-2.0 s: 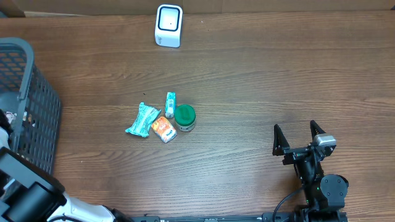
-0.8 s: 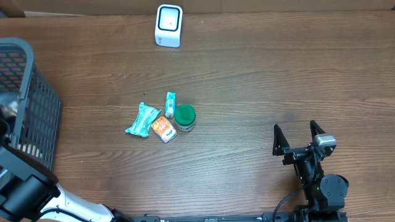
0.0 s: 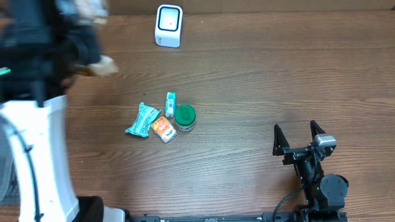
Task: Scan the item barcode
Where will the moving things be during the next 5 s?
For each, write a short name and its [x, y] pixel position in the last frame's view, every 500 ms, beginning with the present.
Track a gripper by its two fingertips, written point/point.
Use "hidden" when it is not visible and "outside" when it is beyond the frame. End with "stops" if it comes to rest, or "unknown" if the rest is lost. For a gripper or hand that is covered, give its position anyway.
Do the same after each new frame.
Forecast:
brown and cream snack pouch: [91, 41] [175, 75] [224, 99] [221, 111] [220, 115] stops
robot's left gripper: [80, 41]/[83, 41] [207, 82]/[210, 82] [218, 92]/[225, 92] [215, 94]/[233, 93] [153, 59]/[182, 56] [64, 51]/[99, 42] [53, 53]/[88, 44] stops
robot's right gripper: [278, 126]/[309, 121] [278, 126]/[309, 121] [278, 126]/[309, 121] [278, 126]/[309, 121] [278, 126]/[309, 121] [278, 126]/[309, 121] [278, 126]/[309, 121] [278, 126]/[309, 121] [277, 126]/[308, 121] [266, 131]/[291, 123] [248, 119]/[265, 114]

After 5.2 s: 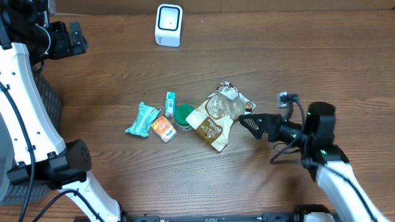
brown and cream snack pouch: [220, 115] [220, 115] [219, 115] [217, 116] [216, 108] [215, 98] [213, 86] [213, 50] [211, 16] [197, 10] [188, 10]
robot's right gripper: [240, 120]/[251, 120] [224, 123]/[234, 134] [219, 113]/[225, 120] [221, 118]/[221, 119] [226, 98]/[226, 98] [221, 91]/[221, 91] [222, 94]/[222, 94] [210, 31]/[210, 31] outside [196, 12]/[196, 12] [188, 18]/[188, 18]

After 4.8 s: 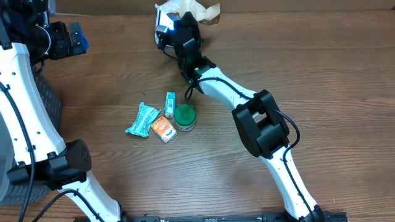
brown and cream snack pouch: [188, 11] [188, 8] [239, 36] [290, 64] [300, 93] [301, 108] stops
robot's right gripper: [189, 16]/[189, 16] [189, 11]/[189, 11] [214, 5]/[214, 5] [307, 63]/[307, 63] [309, 93]/[309, 93] [309, 106]/[312, 108] [313, 98]/[330, 111] [269, 84]/[290, 92] [211, 86]/[237, 83] [179, 107]/[202, 94] [175, 124]/[192, 105]

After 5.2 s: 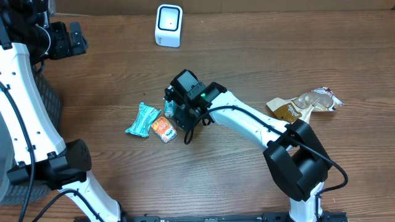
small jar with green lid: [185, 118] [187, 98] [190, 72] [175, 20] [169, 14] [191, 18] [277, 78] [287, 77] [254, 95] [259, 97] [266, 97]
robot's right gripper: [179, 125]/[193, 108] [205, 77]/[212, 73] [208, 75]/[217, 77] [169, 2]/outside [166, 24]/[172, 10] [194, 12]/[215, 7] [276, 76]/[291, 83] [284, 75]/[302, 82] [240, 64]/[261, 66] [233, 95]/[248, 98] [232, 93]/[247, 96]

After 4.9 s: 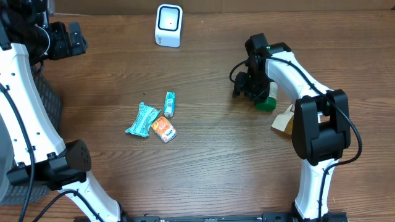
small teal tissue pack: [169, 105] [169, 105] [169, 105] [176, 105] [193, 103] [202, 106] [216, 107] [216, 107] [210, 110] [207, 111] [214, 110]
robot's right gripper: [235, 96]/[250, 99] [176, 86]/[192, 84] [165, 96]/[179, 92] [170, 103]/[174, 102] [194, 98]/[196, 98] [184, 113]/[199, 105] [217, 99]/[224, 98] [226, 100]/[232, 100] [215, 109]/[223, 110] [213, 110]/[213, 110] [223, 107]/[223, 107]

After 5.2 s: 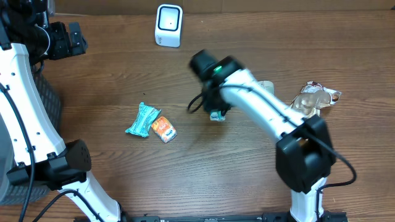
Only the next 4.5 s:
small teal tissue pack: [217, 110] [218, 112] [193, 128] [191, 127] [190, 127] [181, 110] [171, 108] [179, 111] [182, 111] [183, 111]
robot's right gripper: [221, 106]/[221, 106] [228, 108]/[228, 108] [196, 121]/[203, 116] [189, 133]/[196, 127] [196, 131]/[196, 131] [179, 115]/[179, 115] [173, 113]/[173, 113] [184, 114]/[184, 114] [207, 109]/[213, 110] [189, 115]/[197, 115]

